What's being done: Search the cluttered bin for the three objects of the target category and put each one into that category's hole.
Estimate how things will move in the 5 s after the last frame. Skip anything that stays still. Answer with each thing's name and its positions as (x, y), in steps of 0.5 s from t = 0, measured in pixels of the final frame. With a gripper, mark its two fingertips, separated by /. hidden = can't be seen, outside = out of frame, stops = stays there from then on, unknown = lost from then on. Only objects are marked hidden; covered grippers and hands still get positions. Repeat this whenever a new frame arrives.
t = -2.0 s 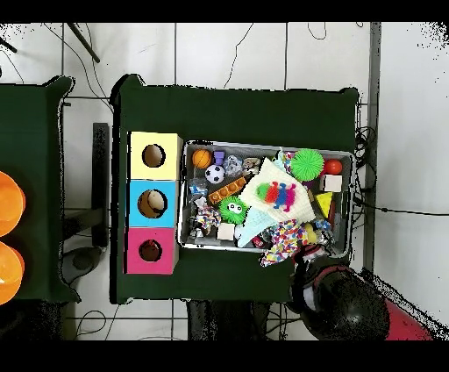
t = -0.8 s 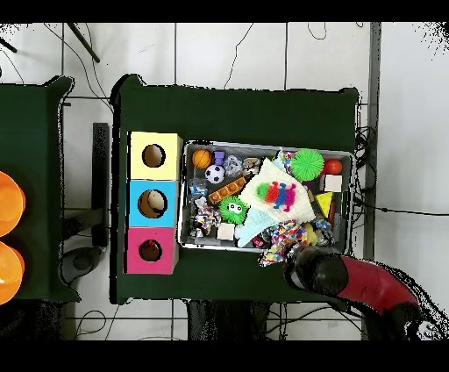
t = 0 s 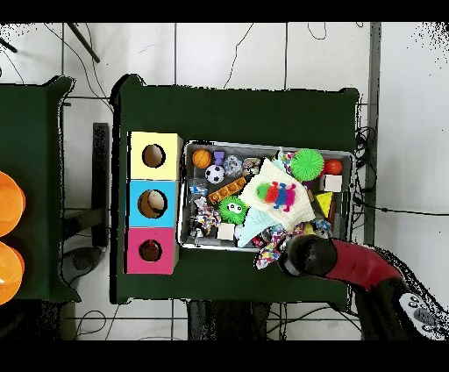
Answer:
polka-dot cloth: (281, 244) (281, 243) (281, 243) (281, 243) (278, 243) (278, 243) (278, 243) (282, 233) (286, 225) (284, 224) (282, 222)
green spiky ball: (307, 164) (307, 164) (307, 164) (307, 164) (307, 164) (307, 164) (308, 162) (313, 165) (326, 168) stops
gripper: (283, 248)/(293, 256) (281, 246)/(290, 255) (281, 246)/(290, 255) (281, 246)/(290, 255) (281, 248)/(290, 255) (282, 248)/(290, 255) (287, 250)/(292, 255) (296, 237)/(297, 238) (289, 222)/(301, 231) (287, 219)/(299, 227) (282, 218)/(293, 227)

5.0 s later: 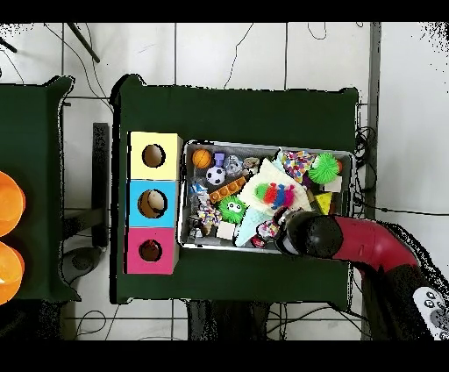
polka-dot cloth: (282, 222) (277, 219) (273, 216) (271, 214) (246, 207) (222, 199) (221, 197) (234, 196) (262, 198) (281, 193) (293, 183)
rainbow caterpillar toy: (275, 196) (275, 194) (274, 193) (274, 193) (276, 192) (277, 192) (277, 192) (282, 192) hidden (291, 201) (292, 201)
gripper: (283, 218)/(294, 227) (275, 211)/(284, 217) (280, 210)/(280, 210) (280, 208)/(280, 208) (258, 200)/(258, 200) (234, 189)/(234, 189) (227, 187)/(239, 194) (244, 187)/(255, 195) (279, 194)/(288, 203) (294, 195)/(304, 203) (294, 189)/(304, 197)

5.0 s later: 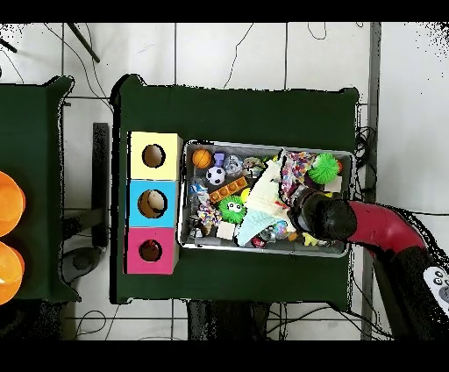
polka-dot cloth: (293, 183) (290, 173) (287, 171) (285, 170) (283, 169) (258, 173) (239, 173) (222, 179) (211, 190) (210, 192) (216, 192)
cream cloth: (272, 191) (268, 189) (266, 189) (265, 189) (263, 189) (270, 191) (270, 191) (258, 190) (250, 193) stops
rainbow caterpillar toy: (292, 201) (290, 194) (288, 193) (285, 193) (274, 195) (269, 199) (256, 203) hidden hidden hidden hidden
green spiky ball: (323, 168) (323, 168) (322, 168) (322, 168) (322, 168) (319, 171) (316, 178) stops
gripper: (293, 189)/(304, 197) (282, 179)/(292, 187) (280, 179)/(287, 185) (283, 181)/(283, 181) (285, 184)/(285, 184) (279, 184)/(279, 184) (264, 184)/(264, 184) (251, 190)/(251, 190) (243, 201)/(243, 201) (243, 205)/(243, 205) (247, 208)/(247, 208)

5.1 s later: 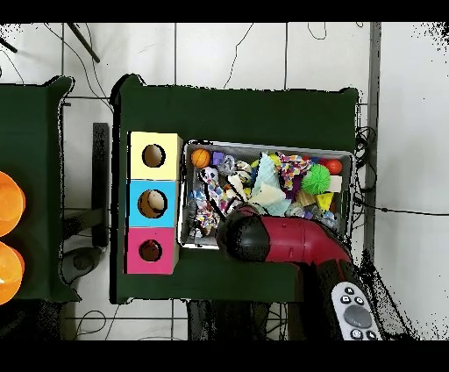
gripper: (247, 208)/(247, 208) (245, 201)/(245, 201) (241, 195)/(245, 198) (236, 192)/(246, 199) (239, 190)/(249, 197) (243, 202)/(254, 210) (259, 204)/(270, 214) (299, 223)/(308, 234) (312, 250)/(321, 259) (310, 251)/(321, 257) (300, 249)/(311, 254)

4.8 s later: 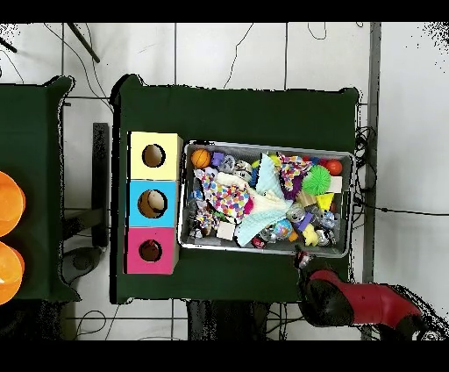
gripper: (302, 249)/(313, 254) (300, 249)/(311, 254) (302, 252)/(314, 258) (310, 260)/(322, 267) (314, 251)/(326, 259) (314, 257)/(325, 265) (313, 261)/(325, 270) (296, 248)/(308, 255) (277, 241)/(288, 246) (272, 239)/(283, 244) (282, 234)/(293, 239)

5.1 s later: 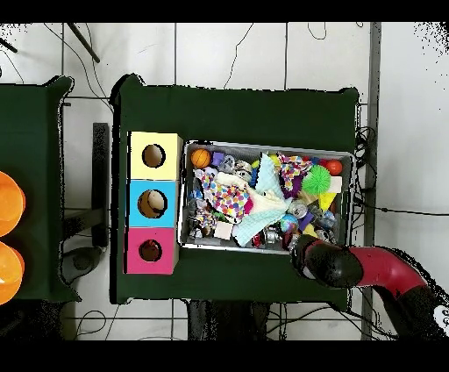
blue globe ball: (289, 224) (291, 220) (293, 218) (294, 205) (291, 204) (295, 204) (303, 204) (312, 201) (317, 200) stops
gripper: (283, 235)/(294, 239) (289, 232)/(300, 235) (293, 230)/(304, 234) (291, 216)/(303, 219) (283, 212)/(294, 215) (289, 212)/(299, 216) (300, 214)/(311, 217) (314, 213)/(326, 217) (325, 209)/(337, 213) (326, 214)/(338, 219) (320, 223)/(332, 227)

